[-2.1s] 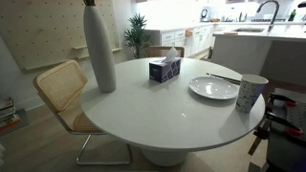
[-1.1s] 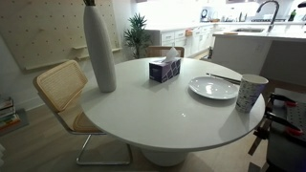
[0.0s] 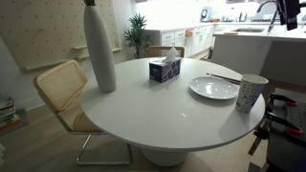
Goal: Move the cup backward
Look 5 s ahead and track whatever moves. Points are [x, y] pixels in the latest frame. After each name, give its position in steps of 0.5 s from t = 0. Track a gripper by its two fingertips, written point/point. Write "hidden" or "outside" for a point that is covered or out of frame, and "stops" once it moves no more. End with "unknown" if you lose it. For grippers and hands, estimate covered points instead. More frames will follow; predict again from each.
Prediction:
patterned paper cup: [250, 93] [250, 93] [250, 93] [250, 93] [250, 93] [250, 93] [250, 93] [250, 93] [250, 93] [250, 93] [251, 87]
gripper: [285, 24]/[292, 28] [286, 45]/[296, 52] [280, 54]/[292, 64] [259, 61]/[269, 71] [252, 68]/[259, 78] [252, 71]/[257, 80] [252, 77]/[256, 87] [251, 83]/[255, 93] [253, 89]/[255, 94] [254, 92]/[254, 92] [253, 87]/[253, 88]

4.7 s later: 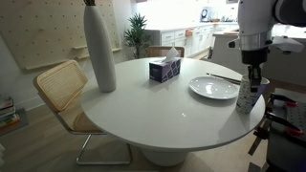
patterned paper cup: [251, 94] [252, 80] [247, 69] [231, 64] [210, 67] [192, 71] [189, 75] [189, 81] [190, 86] [189, 89] [191, 90]
gripper: [254, 92]/[254, 92] [254, 80]/[254, 80] [254, 67]/[254, 67] [233, 60]/[233, 60] [208, 61]/[208, 61] [191, 68]/[191, 68] [186, 73]/[186, 73] [187, 79]/[187, 79] [188, 83]/[188, 84] [188, 88]/[187, 88] [188, 87]/[186, 90]

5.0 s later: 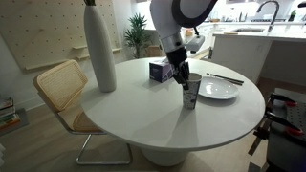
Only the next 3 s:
gripper: [188, 87]/[186, 90] [189, 82]/[184, 91] [189, 80]/[184, 90] [186, 71]/[180, 81] [190, 40]/[181, 49] [212, 18]/[203, 25] [248, 9]/[241, 15]

